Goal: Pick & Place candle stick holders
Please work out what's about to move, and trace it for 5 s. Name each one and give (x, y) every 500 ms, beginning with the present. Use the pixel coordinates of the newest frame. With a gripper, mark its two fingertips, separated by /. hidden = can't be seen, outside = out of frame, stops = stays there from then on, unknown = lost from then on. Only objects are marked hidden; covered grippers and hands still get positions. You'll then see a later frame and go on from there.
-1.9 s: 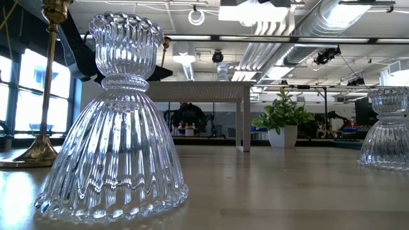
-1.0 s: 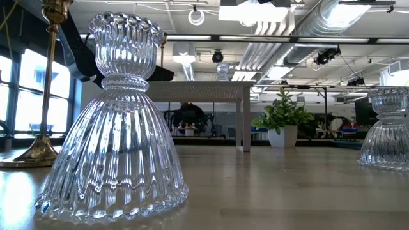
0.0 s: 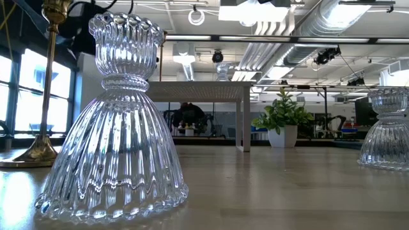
robot's left gripper: (158, 60)/(159, 54) (146, 53)/(146, 46) (137, 41)/(126, 30) outside outside outside outside outside outside (59, 1)/outside (57, 5)/outside
robot's right gripper: outside/(258, 1) outside/(258, 2) outside/(259, 1) outside/(261, 1) outside/(265, 5) (310, 20)/(305, 31) outside/(307, 17) outside/(308, 24) (353, 12)/(342, 49) (352, 14)/(354, 49) (359, 45)/(373, 66)

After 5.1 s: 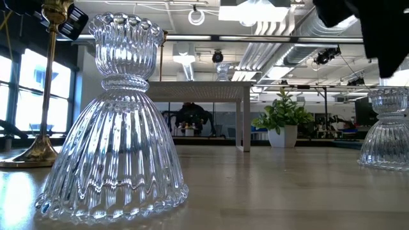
ribbed glass candle holder: (391, 129) (391, 129) (390, 129) (390, 129) (388, 129) (386, 129) (382, 128) (378, 128) (370, 129) (348, 107) (303, 52)
robot's right gripper: (374, 59)/(388, 77) (389, 98)/(399, 102) (378, 99)/(388, 103) (383, 99)/(392, 103) (389, 119)/(392, 119) (394, 119)/(395, 119) (392, 118)/(391, 119) (381, 118)/(381, 119) (367, 118)/(369, 119) (359, 118)/(361, 119) (320, 58)/(322, 65)

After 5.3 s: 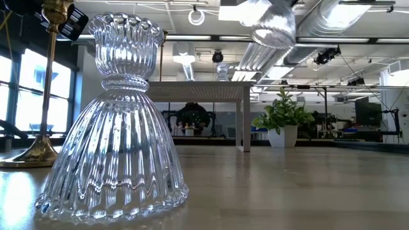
ribbed glass candle holder: (275, 19) (240, 9) (230, 46) (231, 61) (230, 67) (228, 68) (226, 68) (224, 69) stops
robot's left gripper: (60, 8)/outside (60, 8)/outside (60, 10)/outside (62, 13)/outside (62, 13)/outside (62, 13)/outside (60, 16)/outside (60, 16)/outside (61, 17)/outside (33, 6)/outside (36, 26)/outside
robot's right gripper: (282, 2)/(286, 13) outside/(251, 6) (231, 36)/(237, 42) (232, 56)/(237, 60) (231, 60)/(236, 64) (226, 65)/(232, 69) (225, 66)/(232, 71) (223, 66)/(229, 70) (226, 59)/(231, 63) (245, 31)/(250, 36) outside/(256, 1)

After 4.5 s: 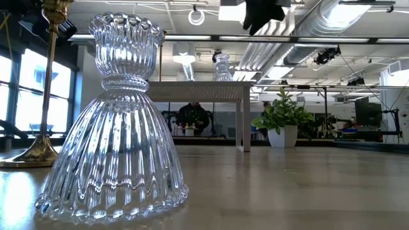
brass candlestick holder: (47, 82) (47, 82) (47, 82) (47, 82) (47, 82) (48, 82) (50, 81) (53, 81) (60, 75) (75, 36) (92, 6)
robot's left gripper: (33, 6)/outside (36, 26)/outside (14, 18)/outside (21, 23)/outside (53, 32)/(13, 10) (65, 47)/(33, 31) (73, 51)/(49, 37) (70, 46)/(62, 42) (72, 44)/(72, 44) outside outside
robot's right gripper: (245, 31)/(250, 36) outside/(256, 1) outside outside outside outside stops

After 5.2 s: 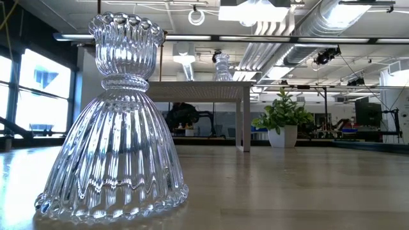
brass candlestick holder: (99, 1) (126, 3) (148, 11) (157, 26) (165, 41) (172, 53) (172, 54) (171, 55) stops
robot's left gripper: outside outside outside (172, 18)/(172, 18) (177, 34)/(177, 33) (176, 37)/(176, 37) (176, 39)/(176, 39) (175, 42)/(175, 42) (174, 43)/(174, 43) (173, 45)/(174, 44) (172, 47)/(172, 46)

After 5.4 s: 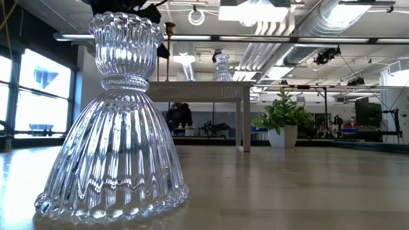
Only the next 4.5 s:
robot's left gripper: (169, 51)/(169, 49) (167, 52)/(168, 51) (164, 55)/(164, 53) (124, 51)/(123, 48) outside outside outside (45, 6)/outside (58, 30)/(51, 24) (58, 35)/(51, 29)

